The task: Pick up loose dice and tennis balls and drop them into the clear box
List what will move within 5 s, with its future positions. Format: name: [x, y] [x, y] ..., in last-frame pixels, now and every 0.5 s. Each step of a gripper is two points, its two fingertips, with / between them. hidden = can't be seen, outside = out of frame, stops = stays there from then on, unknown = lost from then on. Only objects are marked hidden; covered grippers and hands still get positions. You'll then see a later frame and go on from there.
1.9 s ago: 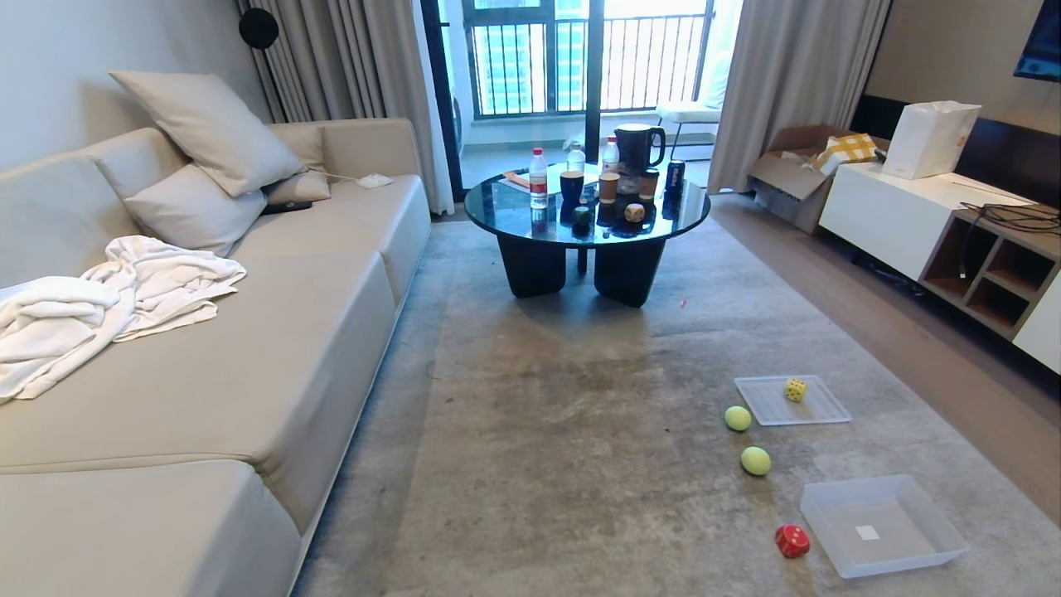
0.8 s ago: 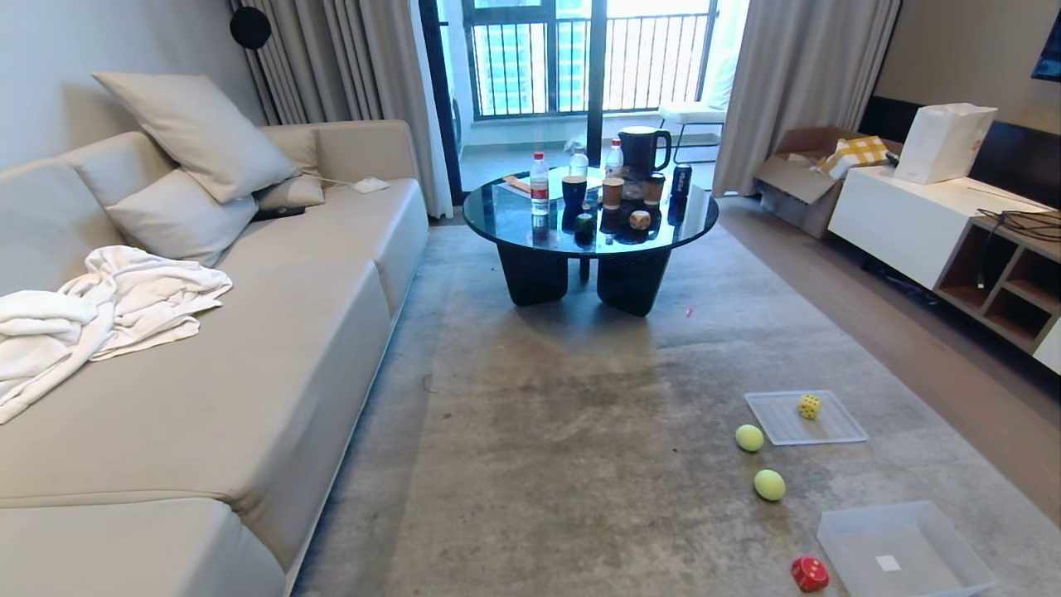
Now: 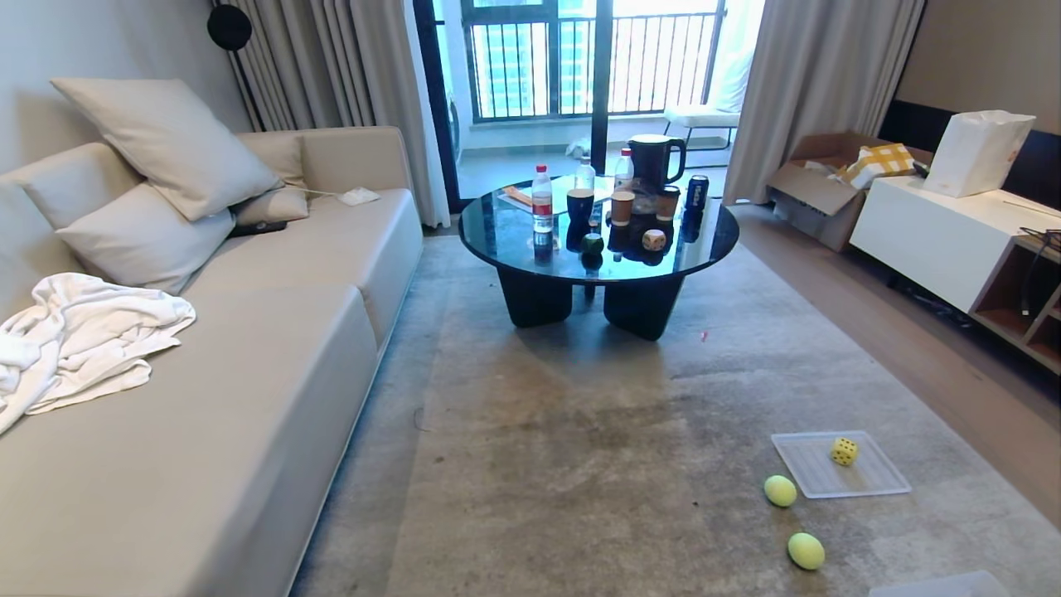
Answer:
red die: hidden hidden hidden hidden [680, 572] [637, 560] [600, 549] [600, 546] [599, 521] [600, 496] [600, 473]
yellow-green tennis ball: [806, 551] [823, 583] [816, 579] [719, 526] [629, 498] [573, 492] [535, 490] [535, 486] [535, 461] [534, 436] [534, 411]

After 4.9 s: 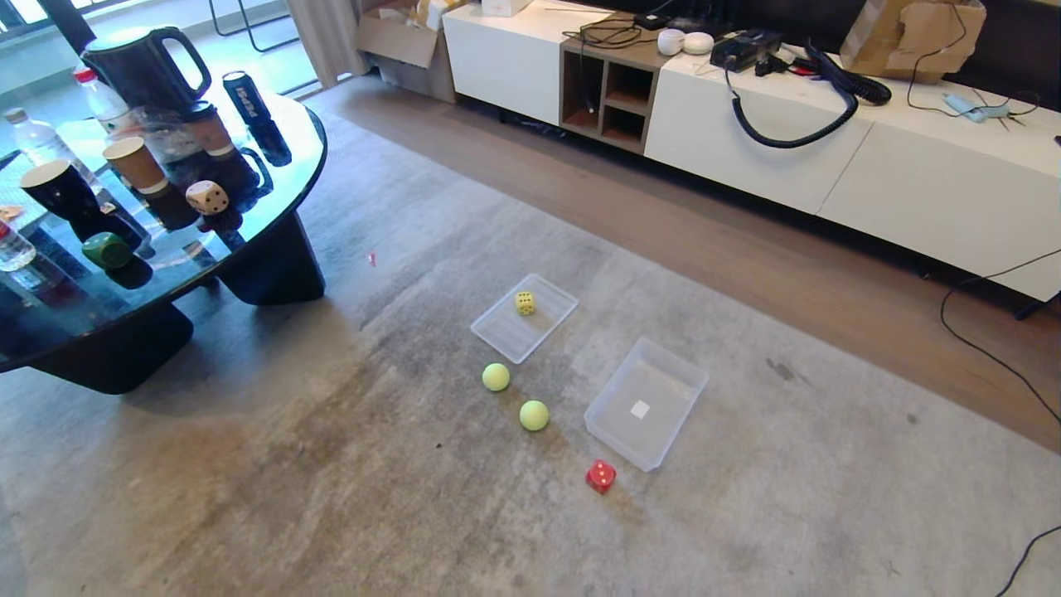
red die: [600, 476] [602, 456] [604, 435] [606, 414] [608, 395] [613, 377] [617, 364] stops
yellow-green tennis ball: [534, 415] [533, 391] [532, 368] [530, 345] [530, 323] [530, 300] [529, 282] stops

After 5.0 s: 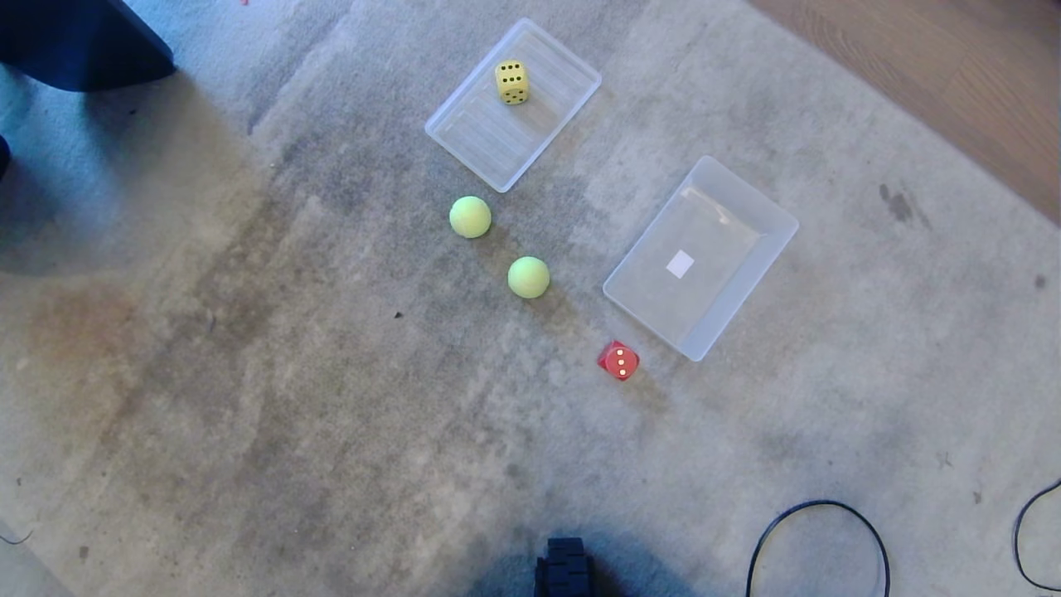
red die: [618, 362] [621, 361] [643, 364] [720, 386] [733, 390] stops
yellow-green tennis ball: [529, 277] [532, 276] [557, 276] [653, 281] [670, 284] stops
robot's right gripper: outside outside outside outside outside [1041, 504]/[1043, 504] [859, 406]/[860, 406] [747, 396]/[769, 403] [740, 431]/[788, 432] [729, 428]/[783, 419] [723, 419]/[775, 397]

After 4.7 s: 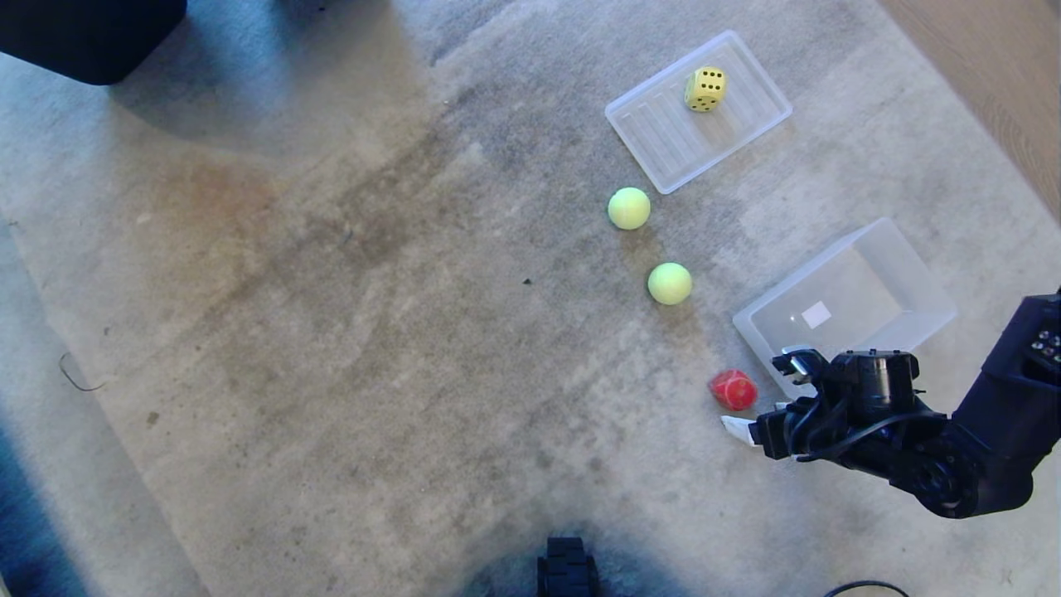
red die: [733, 390] [733, 390] [732, 390] [737, 390] [760, 370] [807, 349] [789, 338] [771, 323] stops
robot's right gripper: [727, 426]/[780, 408] [715, 409]/[766, 386] [714, 407]/[758, 384] [726, 403]/[751, 388] [745, 380]/[774, 372] [792, 356]/[825, 355] [813, 349]/[858, 356] [825, 367]/[888, 379] [891, 427]/[918, 432] [985, 505]/[987, 505] outside

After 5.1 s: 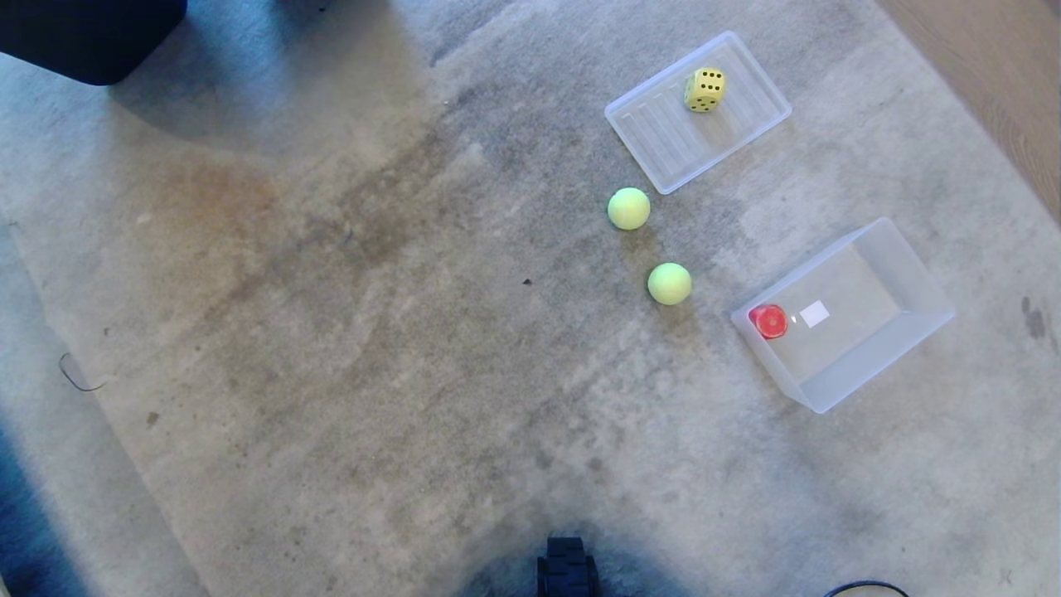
red die: [768, 320] [768, 320] [768, 320] [767, 323] [766, 326] [770, 367] [775, 413] [797, 431] [821, 444] [849, 469] [850, 471]
yellow-green tennis ball: [670, 284] [670, 284] [670, 284] [669, 286] [668, 288] [671, 327] [674, 371] [695, 383] [719, 391] [752, 407] [754, 408]

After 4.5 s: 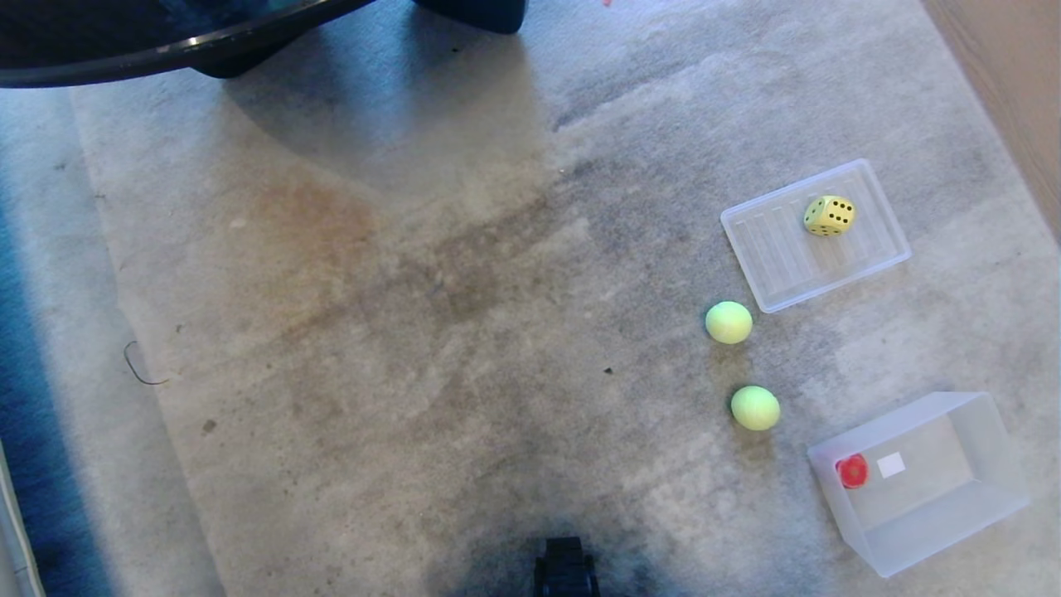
yellow-green tennis ball: [754, 408] [754, 408] [754, 408] [754, 408] [754, 408] [754, 408] [754, 408] [754, 408] [757, 407] [762, 407] [788, 409]
robot's right gripper: outside outside outside [973, 439]/[975, 439] [799, 389]/[808, 391] [751, 400]/[795, 407] [738, 414]/[794, 421] [728, 409]/[787, 416] [727, 404]/[786, 413] [740, 406]/[775, 411] [760, 405]/[797, 410]

